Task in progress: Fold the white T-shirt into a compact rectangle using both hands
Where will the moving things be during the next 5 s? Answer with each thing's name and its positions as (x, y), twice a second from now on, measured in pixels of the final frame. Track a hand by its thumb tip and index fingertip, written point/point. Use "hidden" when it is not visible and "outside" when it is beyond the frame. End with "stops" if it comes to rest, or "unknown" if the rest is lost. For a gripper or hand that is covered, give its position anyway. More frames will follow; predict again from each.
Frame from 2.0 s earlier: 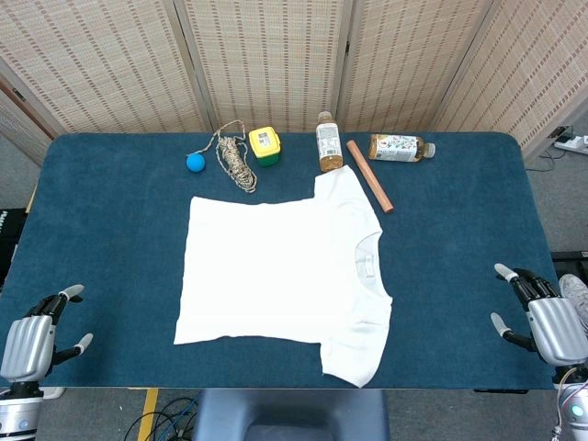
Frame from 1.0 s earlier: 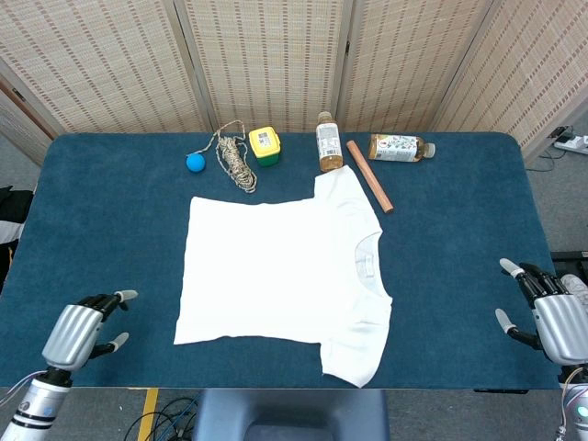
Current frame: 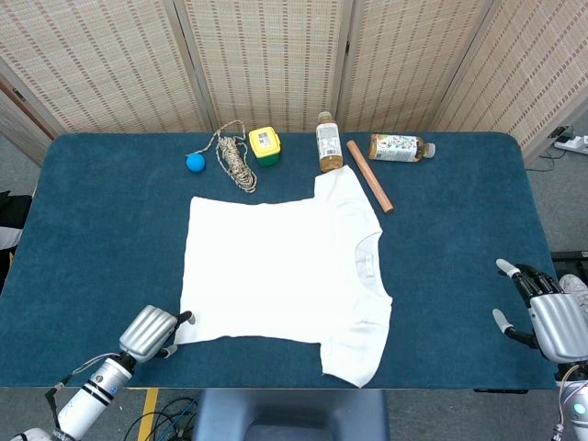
left robot hand: (175, 347)/(193, 321) (179, 346)/(196, 322) (182, 343)/(198, 319) (185, 338)/(198, 318) (187, 333)/(196, 319) (187, 328)/(193, 321) (187, 329)/(192, 325) (187, 330)/(191, 328) (184, 333)/(187, 330) stops
right robot hand: (495, 311)/(498, 261) (495, 311)/(498, 261) (496, 311)/(500, 261) (496, 311)/(499, 261) (496, 311)/(499, 261) (496, 311)/(499, 261) (471, 322)/(463, 279) (429, 335)/(419, 311) (401, 346)/(391, 331) (390, 347)/(382, 330) (382, 344)/(373, 328)

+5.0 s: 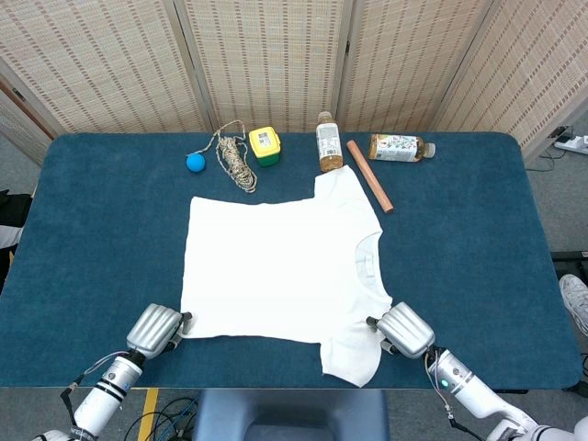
white T-shirt: (289, 272) (289, 272) (289, 272) (289, 272) (289, 272) (290, 274) (290, 286) (288, 316) (289, 339) (289, 347) (289, 336)
left robot hand: (182, 333)/(186, 330) (182, 333)/(186, 330) (182, 333)/(186, 330) (182, 333)/(185, 330) (179, 334)/(183, 330) (173, 338)/(177, 332) (159, 355)/(163, 348) (141, 386)/(145, 378) (130, 410)/(133, 402) (132, 419)/(135, 410) (144, 385)/(147, 378)
right robot hand: (382, 344)/(373, 328) (381, 341)/(375, 332) (378, 338)/(375, 331) (377, 336)/(374, 328) (379, 335)/(375, 329) (385, 336)/(381, 330) (399, 351)/(395, 345) (412, 380)/(407, 374) (424, 401)/(419, 395) (430, 408)/(424, 403) (425, 388)/(420, 382)

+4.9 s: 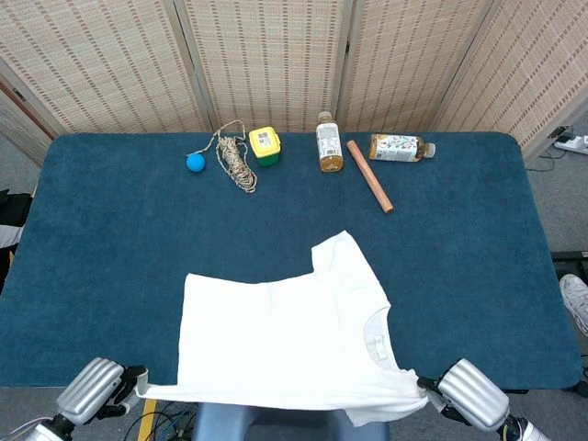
white T-shirt: (289, 340) (288, 325) (288, 319) (288, 316) (288, 314) stops
left robot hand: (139, 395)/(141, 388) (163, 349)/(167, 343) (175, 319)/(179, 312) (181, 300)/(185, 293) (186, 292)/(190, 284) (185, 288)/(189, 279) (183, 285)/(188, 274) (181, 284)/(189, 263) (180, 282)/(189, 257) (175, 280)/(183, 257) (169, 281)/(177, 258)
right robot hand: (428, 395)/(423, 389) (413, 362)/(408, 355) (400, 337)/(394, 330) (392, 322)/(386, 314) (392, 314)/(386, 307) (389, 309)/(383, 301) (386, 302)/(380, 293) (385, 298)/(379, 288) (384, 293)/(378, 282) (383, 287)/(378, 275) (380, 281)/(375, 269)

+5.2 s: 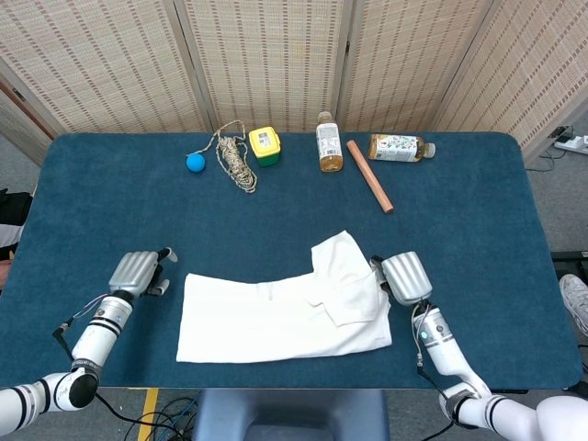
left robot hand: (167, 282)/(175, 259) (163, 282)/(171, 259) (161, 282)/(169, 260) (162, 285)/(171, 265) (164, 291)/(173, 271) (162, 294)/(172, 274) (162, 293)/(170, 274) (159, 293)/(168, 273) (155, 295)/(164, 274) (152, 296)/(160, 275) (150, 296)/(157, 276)
right robot hand: (379, 278)/(373, 266) (379, 282)/(365, 243) (380, 282)/(367, 241) (381, 288)/(372, 265) (381, 318)/(369, 294) (376, 319)/(365, 300) (370, 311)/(363, 300) (363, 279)/(358, 271) (360, 261)/(355, 251) (353, 253)/(349, 243) (348, 247)/(342, 230)

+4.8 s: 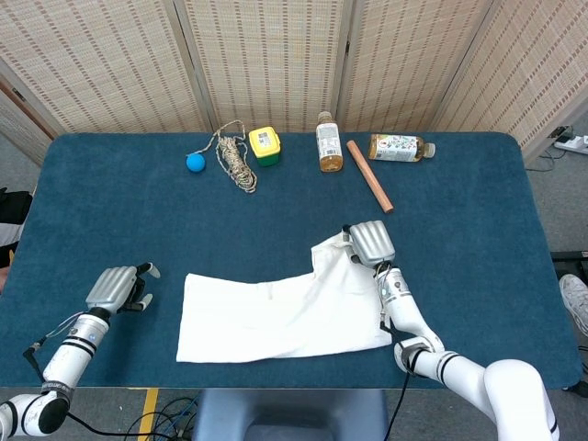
left robot hand: (151, 296)/(158, 276) (149, 296)/(156, 276) (150, 297)/(157, 277) (150, 297)/(157, 277) (150, 298)/(157, 277) (151, 298)/(158, 278) (153, 299)/(160, 279) (154, 298)/(162, 278) (162, 291)/(171, 271) (176, 291)/(187, 272) (192, 296)/(203, 279)
right robot hand: (349, 249)/(345, 239) (346, 243)/(337, 218) (347, 251)/(337, 228) (346, 253)/(339, 238) (349, 258)/(344, 246) (360, 275)/(355, 264) (372, 302)/(366, 291) (380, 314)/(370, 299) (399, 302)/(389, 285) (415, 294)/(404, 276) (425, 294)/(414, 276)

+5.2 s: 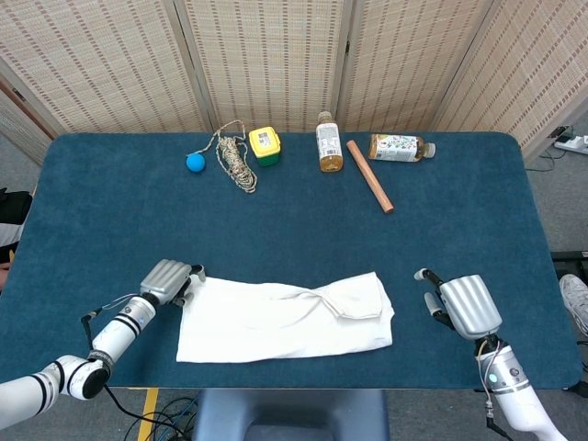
left robot hand: (192, 296)/(203, 278) (197, 299)/(208, 286) (198, 295)/(209, 285) (200, 293)/(208, 287) (199, 291)/(207, 287) (195, 286)/(201, 280) (190, 279)/(197, 270) (180, 285)/(192, 255) (178, 295)/(193, 275) (179, 304)/(196, 286) (181, 309)/(200, 295)
right robot hand: (427, 295)/(416, 277) (431, 295)/(421, 277) (435, 295)/(425, 277) (438, 294)/(428, 275) (439, 293)/(430, 275) (443, 293)/(434, 275) (446, 294)/(437, 275) stops

